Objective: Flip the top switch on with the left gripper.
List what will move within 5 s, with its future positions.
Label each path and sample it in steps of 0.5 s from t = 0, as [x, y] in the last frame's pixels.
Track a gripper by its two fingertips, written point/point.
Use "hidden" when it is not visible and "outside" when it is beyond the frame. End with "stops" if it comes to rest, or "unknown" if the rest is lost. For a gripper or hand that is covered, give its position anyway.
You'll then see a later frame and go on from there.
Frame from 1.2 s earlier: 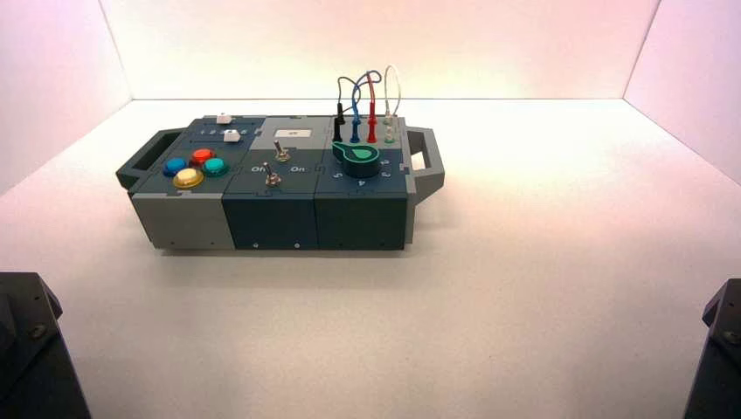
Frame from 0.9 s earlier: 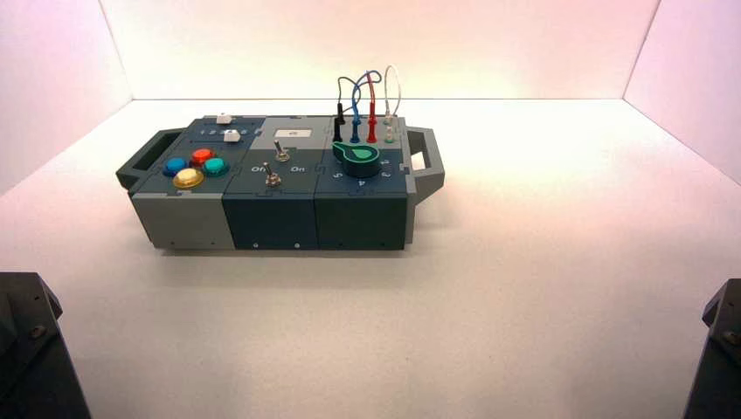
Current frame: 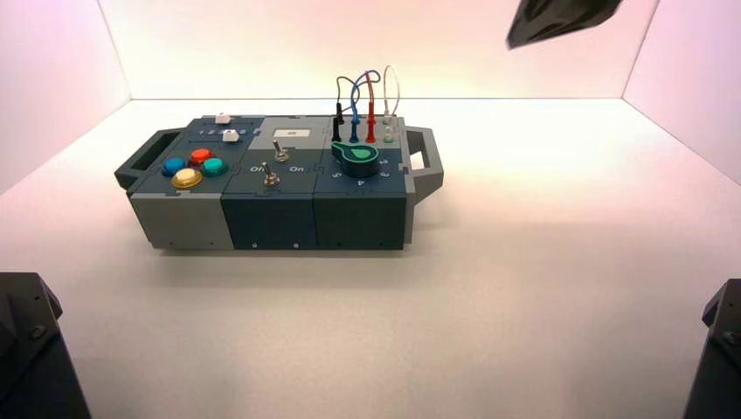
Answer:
left gripper: outside outside outside outside [140, 23]/[145, 20] [168, 50]/[173, 47] [213, 94]/[218, 91] [242, 131]/[246, 128] [252, 154]/[257, 153] [259, 155]/[264, 154] [266, 151]/[270, 150]
right gripper: [507, 45]/[511, 49] [437, 118]/[441, 120] [410, 153]/[415, 153] [408, 157]/[412, 157] [405, 154]/[410, 154] stops

